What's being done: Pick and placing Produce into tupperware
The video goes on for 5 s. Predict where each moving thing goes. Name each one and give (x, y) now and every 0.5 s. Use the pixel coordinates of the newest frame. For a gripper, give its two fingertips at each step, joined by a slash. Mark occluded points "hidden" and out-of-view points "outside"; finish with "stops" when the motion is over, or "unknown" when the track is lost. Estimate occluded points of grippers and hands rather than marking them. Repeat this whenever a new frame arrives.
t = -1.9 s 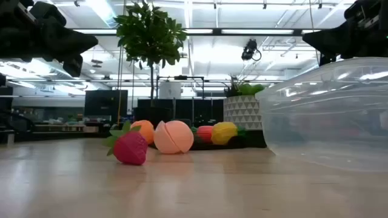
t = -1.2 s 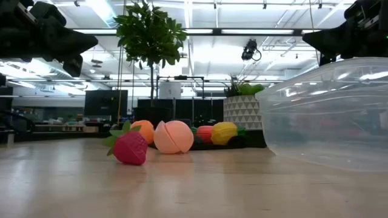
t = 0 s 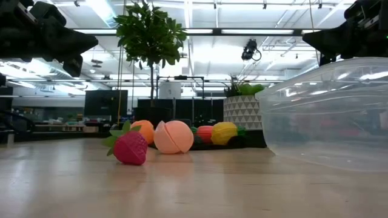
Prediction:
robot's left gripper: (97, 42)/(96, 40) (97, 42)/(96, 40) (97, 42)/(96, 40) (97, 42)/(96, 40) (98, 32)/(97, 31) outside outside outside outside outside (132, 23)/(126, 11)
robot's right gripper: (303, 38)/(303, 38) (303, 38)/(303, 38) (303, 38)/(303, 38) (303, 38)/(303, 38) (303, 37)/(303, 38) (308, 14)/(308, 15) outside outside outside outside outside/(267, 6)

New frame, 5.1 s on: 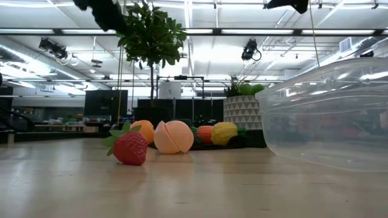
robot's left gripper: (131, 35)/(124, 23) (134, 97)/(121, 95) (146, 104)/(142, 104) (144, 107)/(139, 108) (141, 122)/(134, 126) (144, 128)/(138, 132) (144, 138)/(137, 145) (145, 138)/(138, 145) stops

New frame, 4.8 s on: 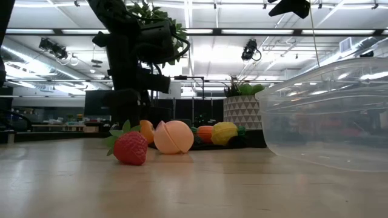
orange toy fruit: (141, 132) (145, 124) (157, 106) (202, 56) (235, 35) (267, 14) (297, 28) (310, 55) (293, 82) (286, 94) (281, 126)
robot's left gripper: (144, 138)/(139, 143) (143, 138)/(139, 143) (157, 117)/(155, 118) (210, 57)/(214, 48) (233, 31)/(238, 18) (268, 21)/(278, 3) (297, 46)/(315, 28) (310, 73)/(329, 66) (292, 91)/(305, 90) (284, 97)/(296, 97) (288, 90)/(301, 89)
robot's right gripper: (269, 2)/(270, 15) (269, 2)/(270, 15) (269, 2)/(270, 15) (271, 11)/(273, 22) (272, 36)/(279, 41) (271, 40)/(279, 45) stops

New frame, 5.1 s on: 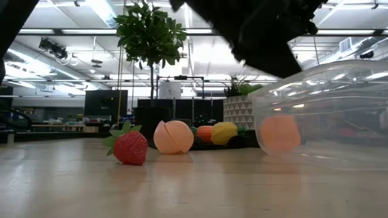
robot's left gripper: (289, 77)/(302, 75) (237, 56)/(246, 40) (188, 35)/(198, 11) (143, 73)/(133, 51) (113, 113)/(79, 103) (130, 115)/(95, 108) (134, 117)/(99, 111) (145, 128)/(109, 124) (138, 140)/(102, 137) (133, 140)/(107, 138) (130, 140)/(112, 138)
robot's right gripper: (271, 40)/(278, 46) (279, 45)/(285, 50) stops

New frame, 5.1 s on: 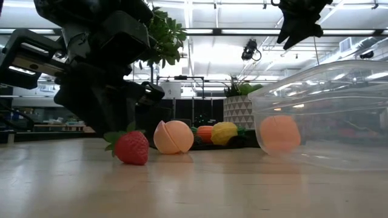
red toy strawberry: (129, 146) (138, 145) (184, 103) (231, 62) (276, 49) (297, 64) (299, 76) (300, 82) (299, 86) (298, 91) (307, 105)
robot's left gripper: (129, 140)/(113, 138) (124, 140)/(118, 139) (131, 131)/(129, 131) (213, 57)/(213, 56) (262, 31)/(262, 31) (287, 63)/(287, 63) (286, 74)/(287, 74) (288, 77)/(288, 76) (286, 79)/(286, 78) (288, 89)/(288, 89) (290, 89)/(290, 89)

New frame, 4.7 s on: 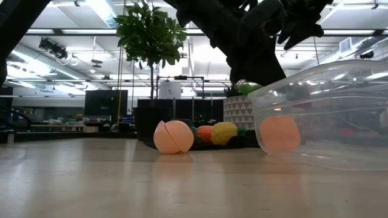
red toy strawberry: (298, 94) (312, 112) (327, 129) (339, 143) stops
robot's left gripper: (288, 91)/(289, 90) (289, 90)/(291, 88) (291, 81)/(296, 77) (245, 82)/(250, 76) (211, 105)/(217, 99) (197, 110)/(206, 104) (179, 120)/(192, 116) (191, 129)/(204, 124) (196, 128)/(211, 122) (193, 129)/(214, 121) (189, 144)/(209, 140)

